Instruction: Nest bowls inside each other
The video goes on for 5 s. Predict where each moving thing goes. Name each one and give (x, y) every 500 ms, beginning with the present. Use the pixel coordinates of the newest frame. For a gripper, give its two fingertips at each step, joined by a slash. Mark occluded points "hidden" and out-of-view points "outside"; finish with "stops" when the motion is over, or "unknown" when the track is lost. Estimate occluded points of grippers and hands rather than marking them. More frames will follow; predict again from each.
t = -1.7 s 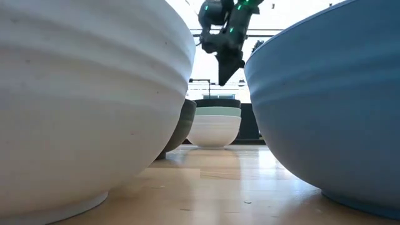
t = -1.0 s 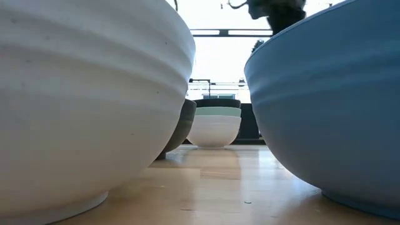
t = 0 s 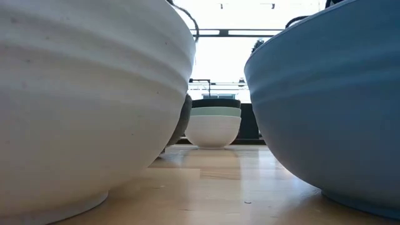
dark gray bowl: (141, 122) (138, 123) (134, 124) (132, 125) (132, 125) (131, 126) (136, 125) (160, 76) (188, 41) (199, 49) (206, 66)
left gripper: (134, 109)/(116, 109) (131, 105)/(112, 105) (127, 100)/(108, 100) (124, 99)/(105, 99) (122, 109)/(100, 109) (114, 120)/(97, 120) (110, 119)/(102, 119) (135, 70)/(129, 71) (166, 40)/(161, 42) (179, 50)/(174, 52) (186, 68)/(182, 70)
right gripper: (328, 84)/(334, 84) (327, 83)/(333, 83) (326, 82)/(332, 82) (325, 81)/(331, 81) (325, 81)/(331, 81) (325, 81)/(331, 81) (325, 81)/(331, 81) (325, 81)/(331, 81) (325, 81)/(331, 81) (304, 90)/(309, 90) (277, 101)/(281, 101)

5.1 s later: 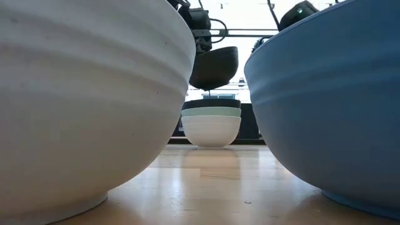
dark gray bowl: (208, 69) (207, 69) (202, 74) (195, 76) (192, 89) (193, 100) (196, 98) (198, 101) (200, 108) stops
black bowl: (211, 114) (211, 114) (207, 114) (200, 113) (195, 112) (194, 111) (196, 111) (198, 111) (200, 111) stops
mint green bowl: (211, 122) (211, 122) (207, 122) (200, 121) (195, 121) (194, 121) (196, 121) (198, 121) (200, 121) stops
white bowl: (211, 131) (211, 131) (207, 131) (200, 130) (195, 130) (194, 130) (196, 130) (198, 130) (200, 130) stops
left gripper: (188, 72)/(183, 74) (187, 71)/(182, 73) (182, 74)/(178, 76) (175, 73)/(171, 74) (173, 86)/(168, 87) (173, 97)/(169, 98) (176, 95)/(172, 97) (181, 98)/(173, 98) (188, 100)/(170, 98) (191, 95)/(171, 94) (191, 92)/(171, 90)
right gripper: (272, 103)/(276, 104) (261, 125)/(264, 126) (233, 128)/(236, 129) (233, 129)/(236, 130) (236, 119)/(239, 120) (240, 107)/(242, 108) stops

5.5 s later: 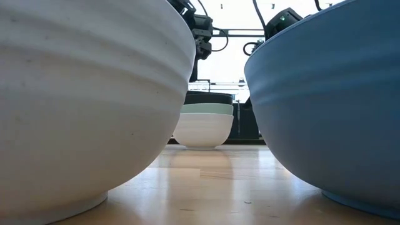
left gripper: (193, 82)/(173, 81) (191, 84)/(174, 83) (190, 87)/(174, 86) (189, 89)/(174, 88) (184, 83)/(173, 83) (179, 79)/(171, 78) (179, 79)/(171, 78) (181, 77)/(173, 77) outside outside outside
right gripper: (242, 106)/(245, 108) (243, 107)/(246, 108) (244, 108)/(246, 109) (244, 109)/(247, 110) (239, 100)/(242, 102) (234, 92)/(237, 94) (229, 88)/(232, 90) (237, 86)/(239, 89) outside outside outside

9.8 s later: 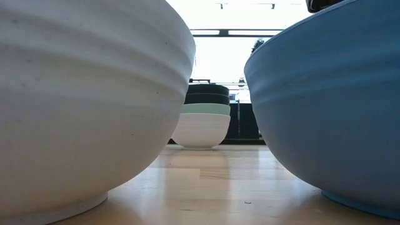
blue bowl: (353, 101) (351, 100) (369, 85) (364, 81) (366, 84) (371, 89) (370, 99) (370, 99) (370, 99) (371, 93) (368, 85)

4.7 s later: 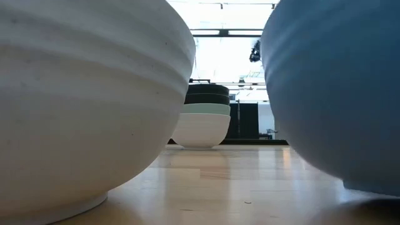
blue bowl: (371, 88) (366, 83) (355, 94) (356, 93) (349, 90) (355, 85) (373, 79) (376, 75) (318, 85) (274, 67) (242, 37)
right gripper: outside outside outside outside outside outside outside outside (316, 78)/(325, 81) (281, 62)/(288, 66) (251, 37)/(257, 41)

